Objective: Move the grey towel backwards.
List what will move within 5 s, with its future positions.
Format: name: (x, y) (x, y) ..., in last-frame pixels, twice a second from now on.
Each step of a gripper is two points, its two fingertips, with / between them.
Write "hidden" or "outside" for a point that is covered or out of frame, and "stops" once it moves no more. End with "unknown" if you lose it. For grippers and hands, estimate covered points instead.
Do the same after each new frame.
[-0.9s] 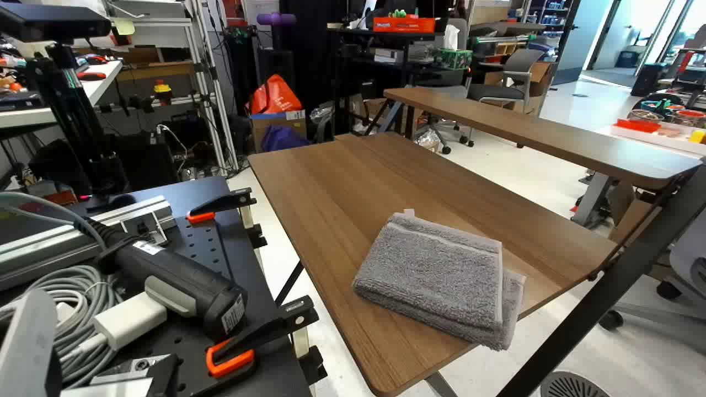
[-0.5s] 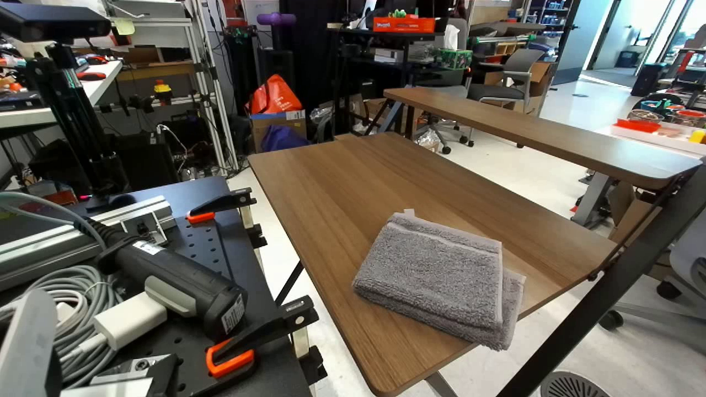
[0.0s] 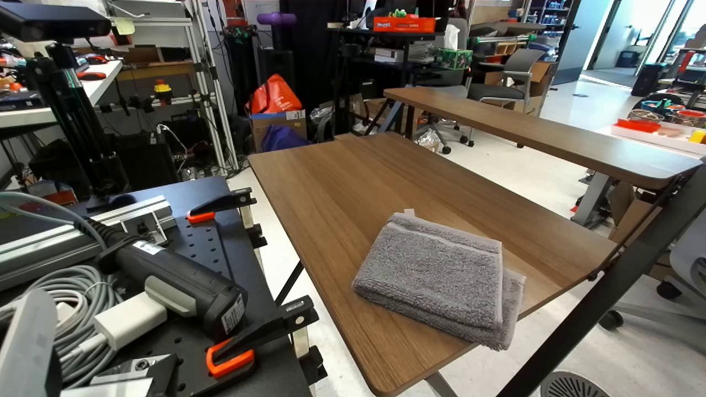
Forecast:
folded grey towel: (438, 277) (438, 277) (438, 277) (438, 277) (438, 277) (439, 275) (447, 264) (455, 242) (459, 215) (453, 203) (450, 200)
gripper: outside outside (425, 105)/(429, 81) (428, 222)/(430, 180) (411, 273)/(416, 230) (412, 289)/(417, 246) (423, 286)/(425, 246) (433, 254)/(433, 222) (444, 227)/(441, 199) (436, 213)/(433, 189) (434, 205)/(430, 181)

